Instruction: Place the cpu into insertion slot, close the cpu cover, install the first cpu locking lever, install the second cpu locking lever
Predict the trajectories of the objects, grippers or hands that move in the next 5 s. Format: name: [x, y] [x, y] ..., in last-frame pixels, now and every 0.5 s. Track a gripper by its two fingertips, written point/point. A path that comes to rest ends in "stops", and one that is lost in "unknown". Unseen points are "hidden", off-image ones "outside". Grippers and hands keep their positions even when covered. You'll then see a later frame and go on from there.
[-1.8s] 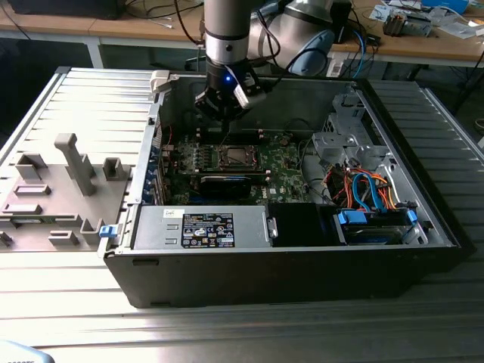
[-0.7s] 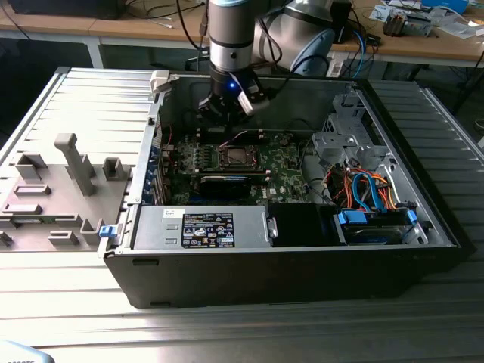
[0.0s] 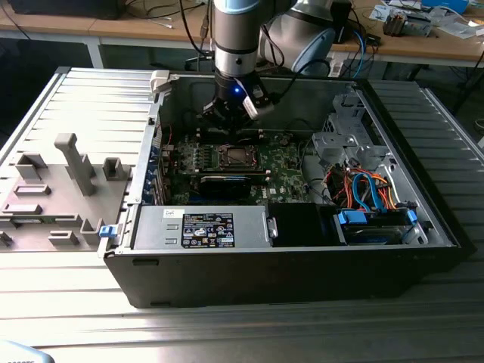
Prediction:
gripper: [232, 142]/[232, 142] [237, 144]/[237, 144] [240, 145]/[240, 145] [243, 145]/[243, 145] [246, 145]/[246, 145] [246, 143]/[246, 143] [246, 141]/[246, 141] [247, 146]/[247, 146] stops

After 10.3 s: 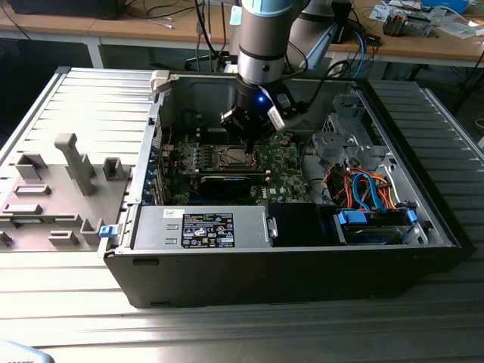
gripper: [249, 152]/[249, 152] [249, 148]/[249, 148] [248, 142]/[248, 142] [248, 136]/[248, 136] [248, 131]/[247, 131] [248, 130]/[247, 130] [248, 139]/[248, 139] [249, 143]/[248, 143] [249, 145]/[249, 145] [249, 150]/[249, 151] [249, 149]/[249, 149]

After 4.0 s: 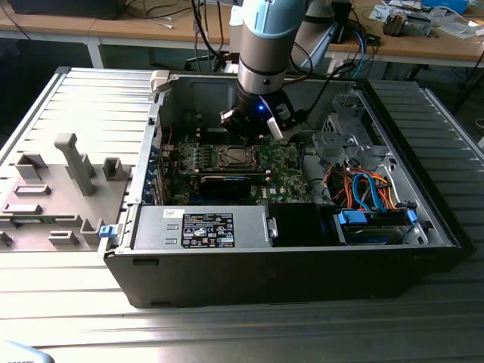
gripper: [249, 145]/[249, 145] [249, 150]/[249, 151] [249, 149]/[249, 149] [250, 146]/[249, 146] [250, 144]/[250, 144] [250, 143]/[250, 143] [251, 148]/[250, 148] [250, 154]/[250, 154] [240, 158]/[240, 158] [231, 161]/[231, 161] [222, 164]/[221, 164]

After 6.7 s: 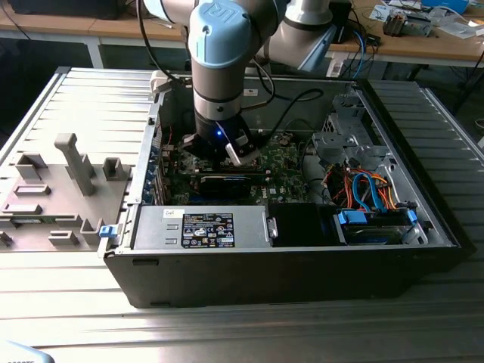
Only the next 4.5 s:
gripper: [217, 167]/[217, 167] [217, 166]/[217, 166] [219, 163]/[219, 163] [227, 162]/[227, 162] [234, 160]/[234, 160] [239, 158]/[239, 158] [240, 156]/[240, 156] [241, 157]/[240, 157] [241, 152]/[241, 152] [242, 146]/[242, 146]

